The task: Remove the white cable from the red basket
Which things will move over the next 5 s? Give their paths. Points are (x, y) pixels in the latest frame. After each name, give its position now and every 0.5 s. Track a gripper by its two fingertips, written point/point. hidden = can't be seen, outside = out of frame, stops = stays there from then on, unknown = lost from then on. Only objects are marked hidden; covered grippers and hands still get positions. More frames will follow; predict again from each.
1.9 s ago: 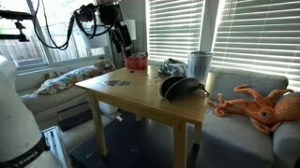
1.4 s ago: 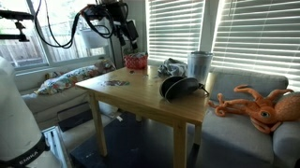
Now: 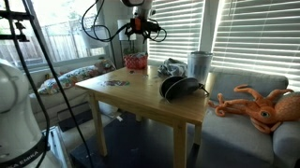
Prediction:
gripper: (143, 43)/(129, 41) (143, 44)/(130, 42) (149, 52)/(137, 50) (149, 54)/(139, 51) (146, 54)/(141, 53) (144, 52)/(144, 52) (144, 51)/(144, 51) (147, 53)/(141, 51) (144, 56)/(138, 53) (143, 56)/(140, 55) (142, 55)/(141, 54)

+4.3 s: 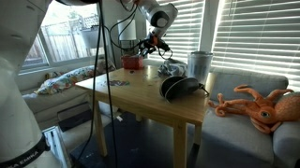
white cable: (134, 56) (134, 56) (134, 55) (135, 51) (134, 49) (134, 46) (134, 43) (136, 42) (138, 47) (141, 51) (144, 57)
silvery wrapped item: (136, 56) (136, 55) (136, 53) (137, 50) (141, 53) (141, 54) (141, 54) (140, 53) (138, 54) (137, 54) (135, 55)
gripper: (143, 57)/(139, 55) (142, 55)/(141, 55) (141, 51)/(140, 50) (140, 43)/(140, 42) (139, 35)/(139, 35) (138, 29)/(137, 29) (140, 17)/(139, 17) (149, 19)/(148, 19) (162, 32)/(160, 31) (172, 41)/(171, 40) (179, 44)/(178, 43)

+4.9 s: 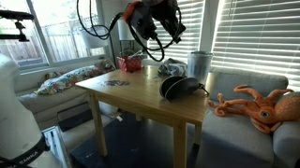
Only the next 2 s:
white cable: (144, 53) (142, 67) (141, 68) stops
gripper: (178, 42)/(177, 42) (179, 49)/(177, 46) (161, 50)/(152, 42) (147, 48)/(134, 41) (147, 48)/(134, 41)

